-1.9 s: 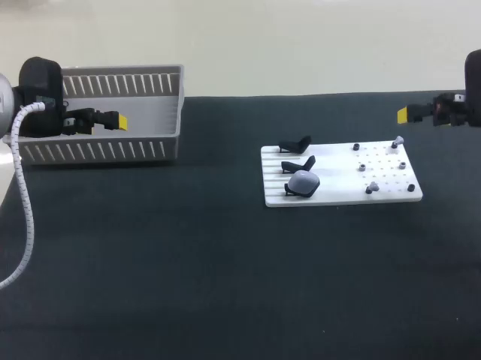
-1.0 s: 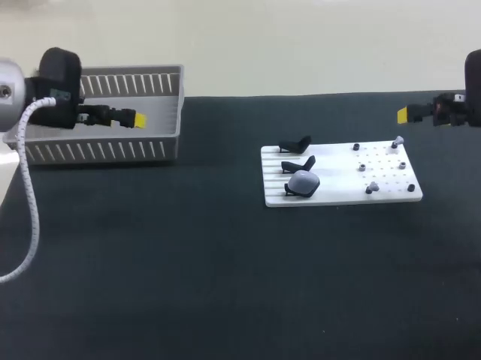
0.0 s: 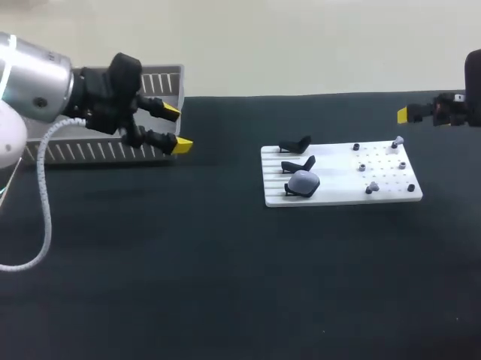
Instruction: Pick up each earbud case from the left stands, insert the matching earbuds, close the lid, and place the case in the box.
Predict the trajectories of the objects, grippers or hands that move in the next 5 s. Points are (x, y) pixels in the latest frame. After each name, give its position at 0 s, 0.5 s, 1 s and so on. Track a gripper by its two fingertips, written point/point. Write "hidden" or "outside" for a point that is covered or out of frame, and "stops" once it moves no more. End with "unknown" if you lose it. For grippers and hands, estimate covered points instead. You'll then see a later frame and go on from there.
robot's left gripper: (177, 118)/(188, 148) (196, 132)/(203, 164) (228, 135)/(227, 170) (248, 149)/(247, 182) (243, 148)/(244, 180) (255, 155)/(255, 187) (274, 166)/(274, 199) (278, 170)/(280, 202) (281, 170)/(281, 198) (286, 174)/(286, 196) (291, 176)/(290, 193)

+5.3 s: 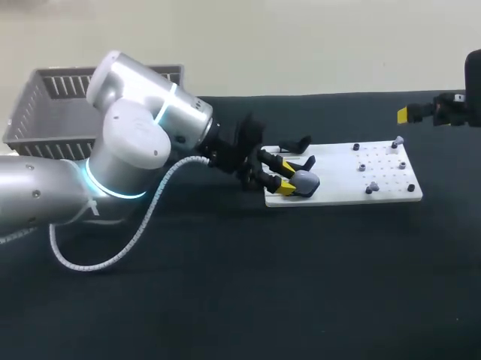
lavender earbud case: (304, 182) (304, 182) (304, 182) (304, 182) (304, 182) (304, 182) (304, 182) (304, 181) (312, 173) (317, 170) (317, 176)
robot's left gripper: (293, 177)/(293, 192) (295, 179)/(294, 192) (296, 179)/(295, 193) (298, 181)/(297, 194) (301, 182)/(299, 195) (301, 182)/(300, 194) (302, 180)/(300, 194) (301, 182)/(300, 193) (310, 170)/(308, 181) (319, 171)/(317, 184) (316, 179)/(316, 192)

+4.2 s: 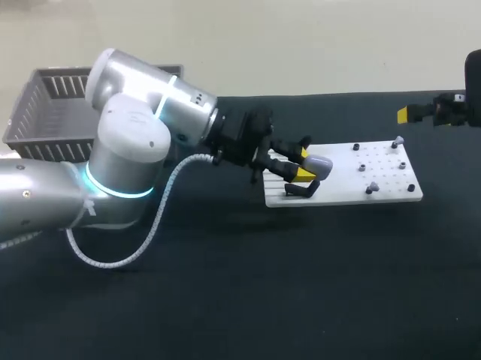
lavender earbud case: (316, 167) (317, 172) (317, 178) (317, 181) stops
robot's left gripper: (315, 166)/(313, 178) (318, 174)/(317, 187) (317, 179)/(316, 192) stops
robot's right gripper: (401, 119)/(434, 122) (401, 119)/(434, 122) (401, 119)/(434, 122) (401, 119)/(434, 122) (401, 119)/(434, 122) (389, 152)/(421, 147) (366, 186)/(397, 172) (339, 191)/(373, 177) (326, 195)/(363, 181) (320, 192)/(358, 178) (318, 189)/(357, 176)

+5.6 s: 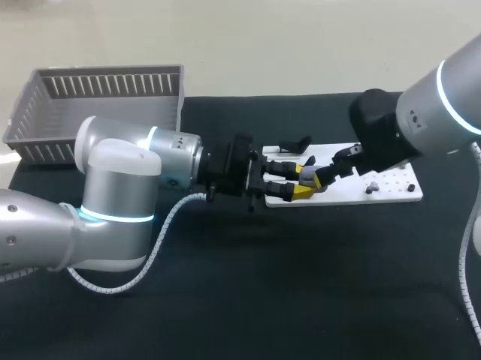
robot's right gripper: (320, 183)/(359, 172) (337, 167)/(377, 154) (377, 158)/(422, 137) (392, 150)/(433, 129) (389, 147)/(430, 126) (389, 147)/(430, 126) (388, 145)/(425, 125) (390, 146)/(417, 132) (394, 145)/(412, 137) stops

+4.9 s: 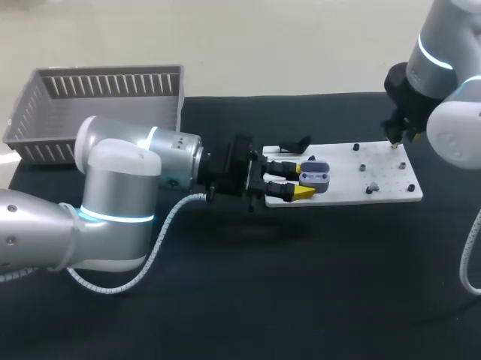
lavender earbud: hidden hidden hidden hidden (410, 127) (414, 130) (402, 135) (399, 137) (398, 136) (392, 144) (383, 144)
robot's right gripper: (395, 145)/(410, 139) (396, 145)/(408, 140) (399, 143)/(405, 141) (404, 134)/(411, 132) (408, 132)/(417, 129) (410, 134)/(419, 132) (408, 137)/(418, 137) (395, 139)/(404, 140) (397, 138)/(406, 140) (388, 146)/(396, 151) (380, 146)/(388, 151)

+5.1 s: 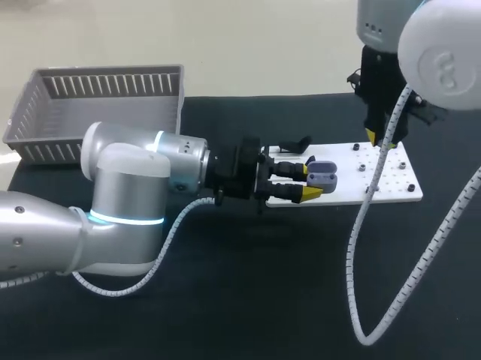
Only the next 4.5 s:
lavender earbud: (382, 144) (376, 142) (351, 151) (335, 162) (326, 171) (325, 176) stops
robot's right gripper: (380, 146)/(388, 151) (375, 143)/(383, 148) (356, 153)/(364, 157) (336, 163)/(345, 167) (328, 172)/(336, 176) stops

